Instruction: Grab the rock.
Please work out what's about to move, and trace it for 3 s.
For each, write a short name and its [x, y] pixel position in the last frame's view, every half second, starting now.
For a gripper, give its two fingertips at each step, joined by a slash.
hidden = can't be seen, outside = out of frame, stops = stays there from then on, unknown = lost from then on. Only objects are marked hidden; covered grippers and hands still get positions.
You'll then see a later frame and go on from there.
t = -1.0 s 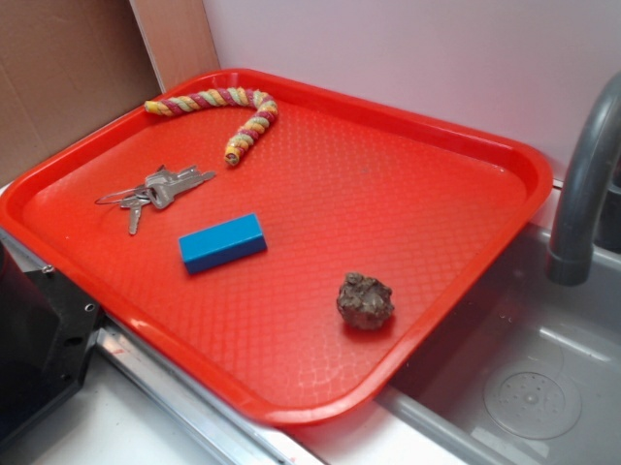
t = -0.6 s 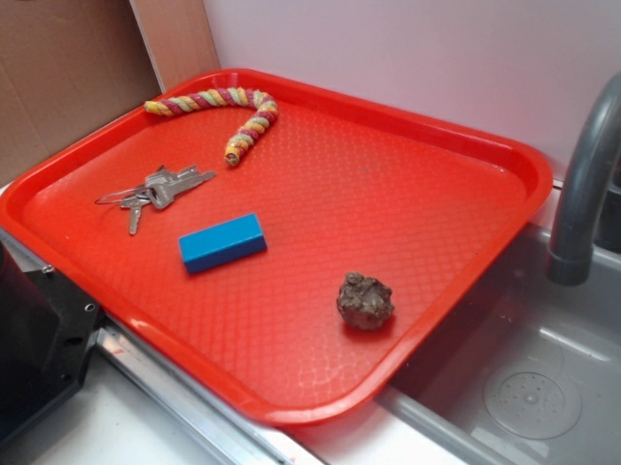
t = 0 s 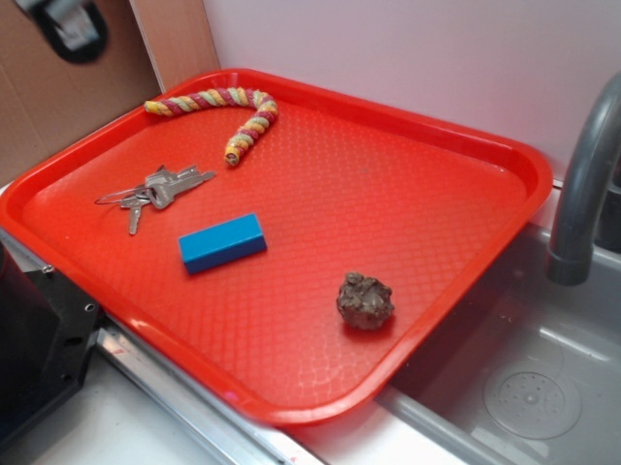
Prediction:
robot's right gripper: [83, 31]/[110, 58] [211, 87]/[226, 139] [320, 179]/[319, 238] [369, 281]/[358, 353] [375, 301]/[366, 374] [382, 303]/[379, 356] [309, 207]/[332, 248]

